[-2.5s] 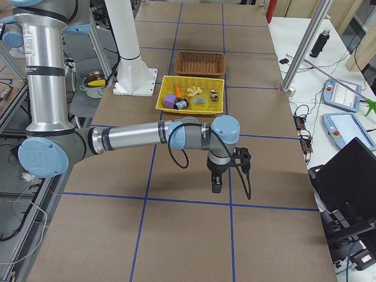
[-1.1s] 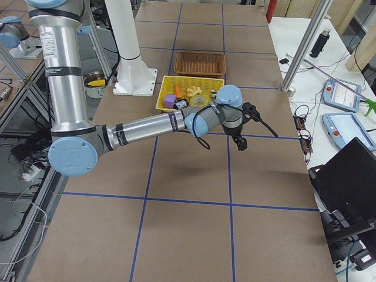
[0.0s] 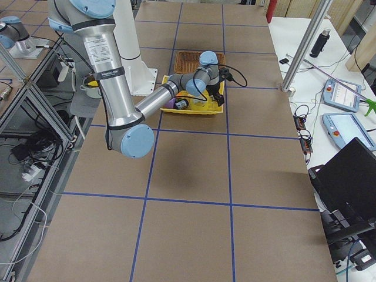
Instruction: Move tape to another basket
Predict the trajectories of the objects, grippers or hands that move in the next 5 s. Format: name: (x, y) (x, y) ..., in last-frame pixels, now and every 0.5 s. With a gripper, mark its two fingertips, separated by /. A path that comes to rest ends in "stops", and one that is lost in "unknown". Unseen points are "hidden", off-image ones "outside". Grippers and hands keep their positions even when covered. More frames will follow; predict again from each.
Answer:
yellow tape roll: (199, 102) (199, 102) (199, 102) (201, 100) (210, 88) (220, 77) (225, 67) (223, 59) (220, 51) (218, 50) (216, 53)
robot's left gripper: outside outside outside outside outside outside/(227, 1) (231, 17)/(225, 16) (220, 34)/(214, 31) (215, 42)/(208, 38) stops
robot's right gripper: (211, 96)/(220, 106) (201, 100)/(209, 109) (200, 104)/(206, 110) (203, 105)/(205, 107) (216, 95)/(217, 97) (226, 81)/(227, 84) (226, 69)/(227, 72) (223, 54)/(224, 57) (219, 52)/(220, 55) (217, 56)/(217, 59) (215, 57)/(216, 60)

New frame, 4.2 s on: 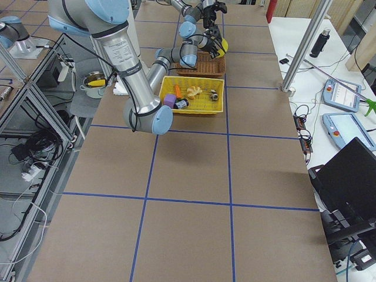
yellow tape roll: (219, 48) (217, 51) (216, 52) (214, 47) (214, 45) (214, 44) (212, 46) (208, 54) (207, 58) (206, 62) (206, 64)
robot's left gripper: (215, 42)/(208, 38) (216, 41)/(210, 37) (217, 41)/(210, 37) (216, 42)/(210, 38) (215, 42)/(213, 39) (216, 41)/(214, 39) (211, 44)/(212, 41) (206, 54)/(208, 51) (207, 58)/(208, 55) (206, 61)/(207, 59) (205, 62)/(205, 60)
robot's right gripper: (217, 52)/(218, 55) (216, 58)/(217, 61) (215, 54)/(216, 57) (214, 51)/(215, 54) (213, 48)/(215, 53) (217, 52)/(220, 66) (238, 86)/(240, 100) (252, 127)/(257, 143) (243, 164)/(250, 183) (239, 173)/(245, 193) (236, 176)/(242, 197)

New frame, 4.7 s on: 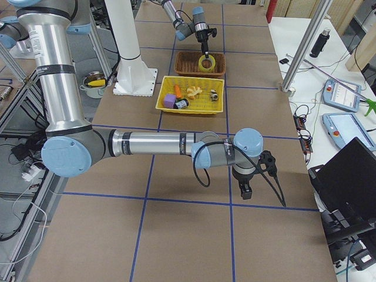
robot's left gripper: (205, 61)/(206, 60) (206, 60)/(206, 58) (218, 47)/(217, 44) (231, 27)/(229, 29) (235, 6)/(231, 12) outside/(224, 0) outside stops
robot's right gripper: (238, 174)/(244, 195) (236, 176)/(242, 197) (234, 180)/(239, 202) (228, 187)/(232, 209) (223, 191)/(226, 213) (223, 192)/(226, 214) (223, 191)/(226, 213) (224, 190)/(227, 212) (225, 189)/(228, 212) (226, 189)/(229, 211) (229, 189)/(233, 211)

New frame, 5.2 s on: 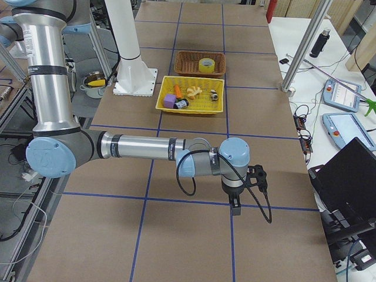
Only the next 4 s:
robot's right gripper: (230, 189)/(234, 211) (229, 185)/(233, 206) (224, 182)/(227, 203) stops

